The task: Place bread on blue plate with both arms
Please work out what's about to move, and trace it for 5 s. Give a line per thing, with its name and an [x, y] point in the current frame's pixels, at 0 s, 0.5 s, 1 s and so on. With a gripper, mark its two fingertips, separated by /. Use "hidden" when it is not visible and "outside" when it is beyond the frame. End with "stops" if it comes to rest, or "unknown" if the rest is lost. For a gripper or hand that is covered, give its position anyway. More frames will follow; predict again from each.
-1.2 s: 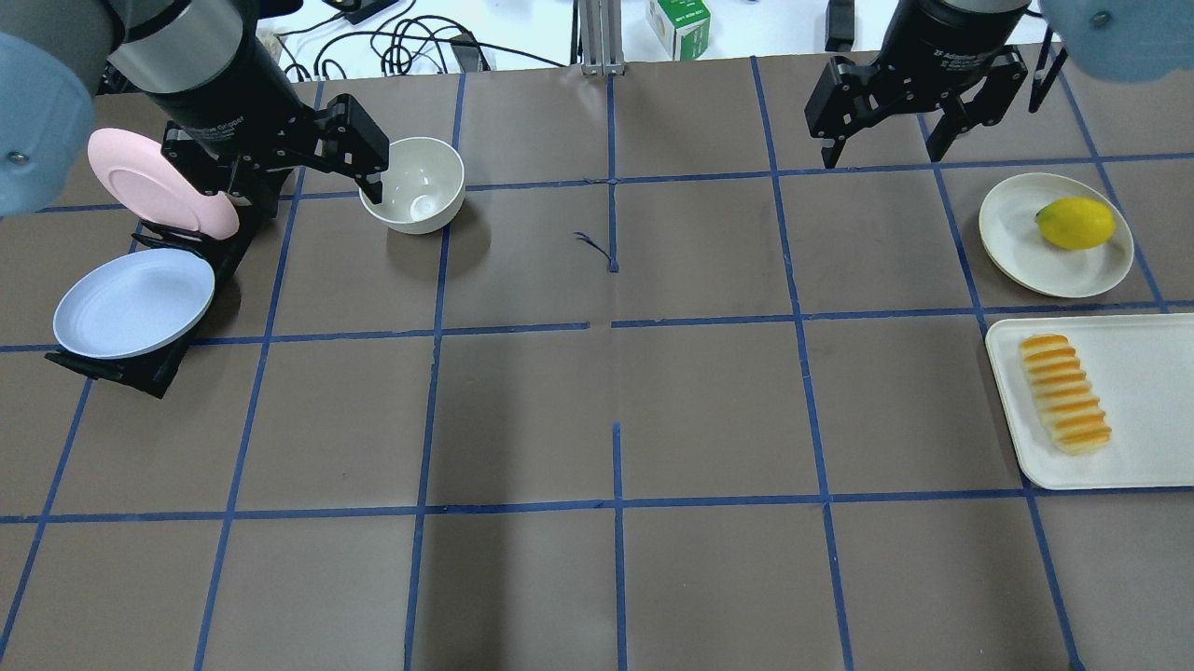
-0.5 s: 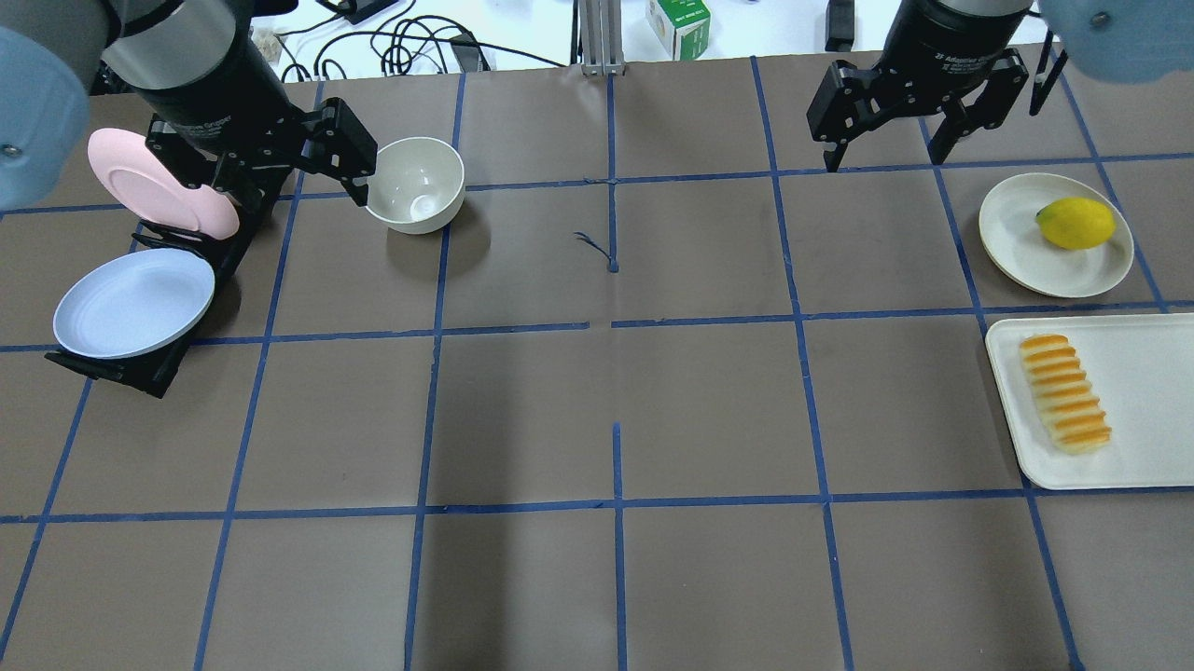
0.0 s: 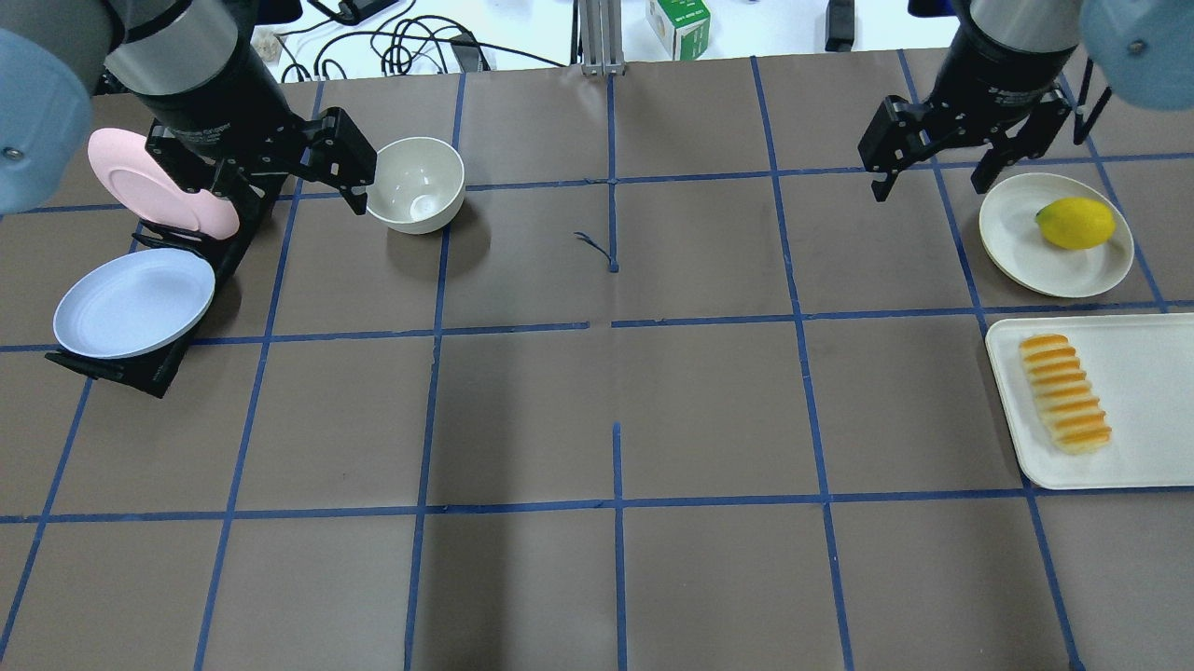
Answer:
blue plate: [134, 304] [134, 304] [134, 304] [134, 304] [134, 304] [134, 304] [134, 304] [133, 304] [128, 306] [121, 312] [254, 303]
ridged golden bread: [1065, 393] [1065, 393] [1065, 393] [1065, 393] [1065, 393] [1065, 393] [1065, 393] [1060, 393] [1063, 390] [1086, 362] [1090, 327]
robot's left gripper: [262, 211]/[359, 207] [255, 215]/[352, 209] [209, 220]/[306, 205] [86, 242]/[178, 209] [10, 265]/[92, 224] outside/[66, 275] [18, 345]/[74, 314] [60, 340]/[64, 338] [49, 336]/[49, 336] [33, 335]/[33, 335] [129, 311]/[129, 311]
robot's right gripper: [886, 199]/[977, 193] [961, 257]/[1046, 249] [1037, 343]/[1113, 334] [1036, 394]/[1107, 380] [1033, 405]/[1100, 389] [1033, 401]/[1099, 385] [1027, 397]/[1091, 382] [1034, 393]/[1065, 386] [1056, 376]/[1070, 373] [1072, 357]/[1084, 354] [1085, 337]/[1094, 336]

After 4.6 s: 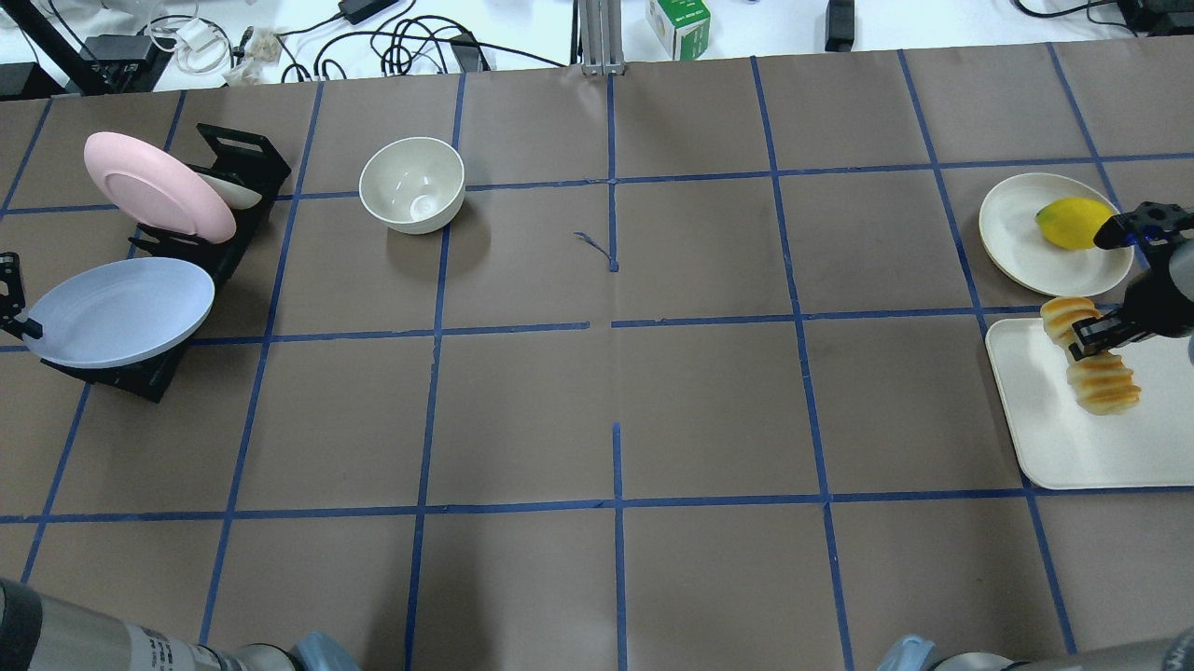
blue plate: [119, 313] [296, 299] [472, 286] [589, 305] [617, 330] stops
ridged golden bread: [1091, 356] [1089, 319] [1087, 281] [1072, 260] [939, 265] [794, 288] [664, 317] [646, 338] [638, 348] [630, 342] [625, 337]
robot's left gripper: [38, 335]/[38, 335] [171, 301]/[171, 301] [378, 258]/[378, 258] [521, 302]/[521, 302] [550, 320]/[551, 320] [477, 286]/[535, 288] [370, 258]/[453, 266] [328, 251]/[420, 258] [328, 240]/[419, 247] stops
robot's right gripper: [1076, 353]/[1085, 351] [1086, 329]/[1095, 328] [1084, 288]/[1093, 287] [1061, 259]/[1071, 258] [929, 253]/[939, 253] [770, 272]/[780, 272] [657, 304]/[665, 304] [634, 334]/[643, 335] [621, 332]/[653, 334] [617, 303]/[683, 308] [731, 231]/[805, 233]

